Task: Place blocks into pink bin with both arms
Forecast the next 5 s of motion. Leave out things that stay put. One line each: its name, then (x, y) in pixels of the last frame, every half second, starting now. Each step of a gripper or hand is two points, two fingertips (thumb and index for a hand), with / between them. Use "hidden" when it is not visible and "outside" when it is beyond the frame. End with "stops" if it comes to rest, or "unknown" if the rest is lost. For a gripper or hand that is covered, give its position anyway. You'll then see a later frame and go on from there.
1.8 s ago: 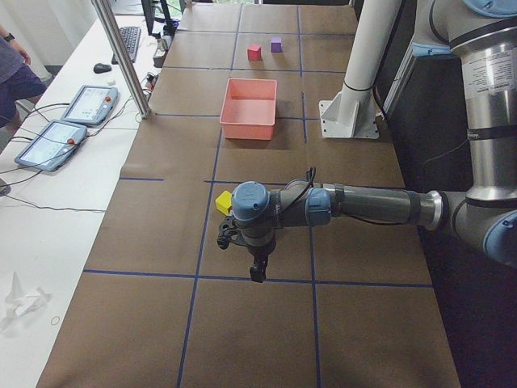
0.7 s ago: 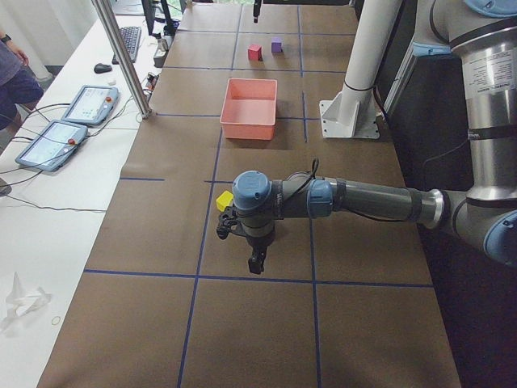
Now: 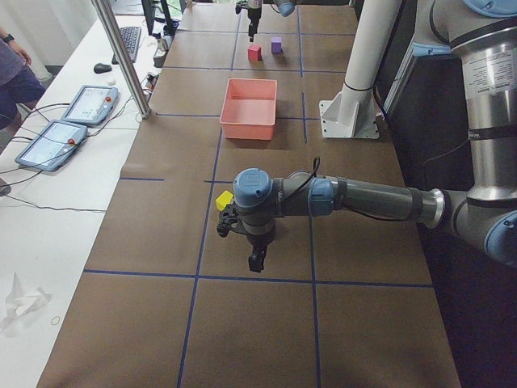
red block: (254, 53) (254, 53) (254, 53) (254, 53) (248, 53) (243, 57) (244, 71) (248, 101) (249, 119) (246, 122) (246, 122)
robot's left gripper: (260, 268)/(269, 240) (263, 268)/(271, 240) (263, 268)/(272, 240) (263, 266)/(271, 239) (266, 264)/(275, 237) (265, 260)/(274, 233) (248, 246)/(261, 221) (234, 227)/(247, 203) (219, 219)/(231, 195) (211, 204)/(225, 184) (207, 207)/(222, 190)
robot's right gripper: (253, 42)/(257, 34) (254, 50)/(257, 41) (257, 53)/(260, 44) (258, 57)/(261, 49) (256, 58)/(257, 52) (244, 60)/(246, 55) (244, 74)/(247, 68) (252, 93)/(256, 84) (247, 83)/(251, 73) (236, 62)/(238, 53) (237, 37)/(236, 29)

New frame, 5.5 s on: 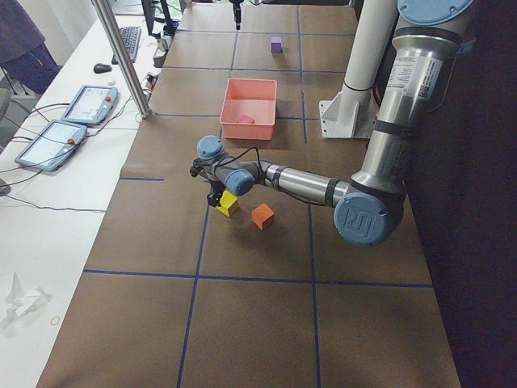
yellow block: (227, 203) (230, 202) (229, 186) (226, 163) (233, 141) (247, 119) (263, 100) stops
human hand on the right: outside outside outside (36, 40)/(40, 44) (39, 38)/(43, 43) (43, 34)/(48, 40) (44, 29)/(47, 35) (42, 32)/(45, 39) (37, 34)/(41, 42) (29, 33)/(34, 42) (21, 31)/(27, 42)
human hand on the left: outside outside outside outside outside outside (10, 74)/(15, 79) (11, 79)/(17, 85) (13, 80)/(20, 87) (17, 72)/(24, 79) (21, 64)/(27, 72)
robot's left gripper: (219, 205)/(232, 188) (225, 207)/(237, 191) (227, 204)/(235, 193) (224, 176)/(230, 166) (224, 131)/(228, 121) (243, 105)/(245, 95) (251, 103)/(253, 89) (253, 103)/(255, 88) (253, 103)/(256, 89) (254, 104)/(256, 90) (255, 108)/(258, 93)
robot's right gripper: (240, 31)/(238, 23) (240, 31)/(239, 23) (242, 31)/(240, 23) (248, 21)/(244, 14) (263, 13)/(258, 6) (272, 14)/(268, 8) (273, 27)/(271, 20) (275, 41)/(274, 34) (278, 46)/(276, 39) (279, 49)/(277, 42) (273, 49)/(272, 45)

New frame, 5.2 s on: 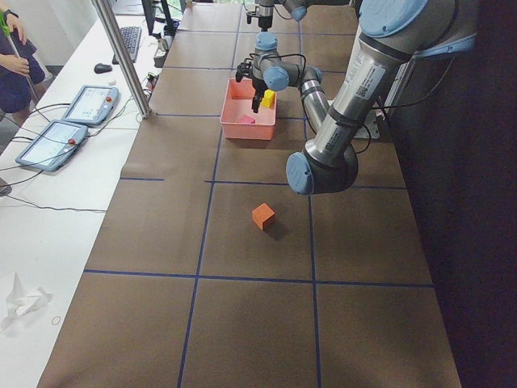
orange block: (263, 216) (263, 216) (263, 216) (263, 216) (263, 216) (263, 216) (263, 216) (263, 214) (253, 191) (244, 162) (237, 118)
human hand on the right: (18, 31)/(24, 42) (32, 34)/(37, 42) (36, 34)/(40, 40) (35, 31)/(39, 36) (23, 14)/(28, 18) (17, 7)/(22, 10) (25, 22)/(33, 31) (40, 38)/(45, 45) (27, 33)/(32, 41) (16, 31)/(21, 39) (18, 36)/(26, 45)
human hand on the left: (23, 61)/(29, 69) outside outside (8, 6)/(14, 11) (20, 38)/(25, 46) (27, 56)/(33, 66) (22, 39)/(29, 47) (10, 31)/(15, 37) (18, 53)/(24, 60) (22, 66)/(29, 74) (14, 48)/(20, 56)
robot's left gripper: (255, 113)/(261, 98) (247, 131)/(257, 117) (241, 160)/(255, 146) (251, 192)/(267, 179) (255, 214)/(272, 200) (255, 221)/(271, 206) (257, 226)/(272, 211) (260, 224)/(272, 211) (259, 208)/(267, 199) (242, 170)/(249, 161) (239, 122)/(243, 113)
robot's right gripper: (265, 53)/(265, 48) (252, 64)/(254, 59) (244, 84)/(248, 77) (242, 92)/(248, 82) (245, 90)/(250, 79) (248, 87)/(252, 77) (248, 87)/(252, 77) (247, 86)/(252, 76) (241, 73)/(245, 64) (236, 54)/(237, 45) (235, 36)/(234, 27)

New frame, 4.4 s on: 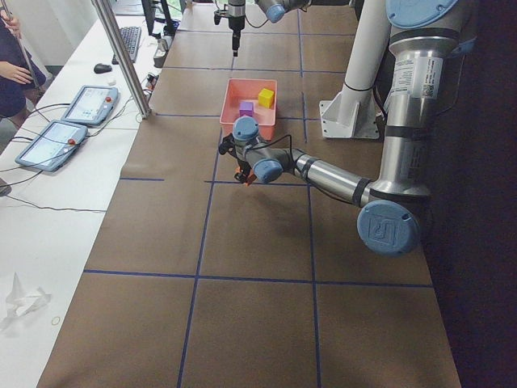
orange block: (246, 174) (239, 129) (247, 110) (263, 103) (264, 108) (265, 113) stops
human hand on the right: (16, 29)/(20, 37) (17, 35)/(24, 43) (21, 41)/(27, 48) (26, 48)/(30, 53) (23, 48)/(27, 53) (19, 48)/(23, 53) (21, 50)/(25, 54) (26, 53)/(31, 57) (32, 56)/(37, 60) (36, 53)/(40, 58) (38, 48)/(42, 53)
human hand on the left: (24, 70)/(31, 78) (16, 53)/(22, 61) outside outside outside outside outside outside outside outside (6, 83)/(10, 89)
robot's left gripper: (246, 182)/(254, 173) (238, 133)/(243, 124) (249, 105)/(252, 96) (264, 101)/(266, 89) (264, 107)/(268, 93) (240, 130)/(250, 116) (222, 180)/(237, 163) (232, 243)/(245, 219) (255, 278)/(264, 249) (261, 284)/(268, 254) (261, 283)/(268, 253)
robot's right gripper: (237, 59)/(239, 50) (235, 41)/(234, 32) (240, 21)/(237, 13) (246, 13)/(242, 5) (250, 9)/(246, 2) (259, 1)/outside outside stops

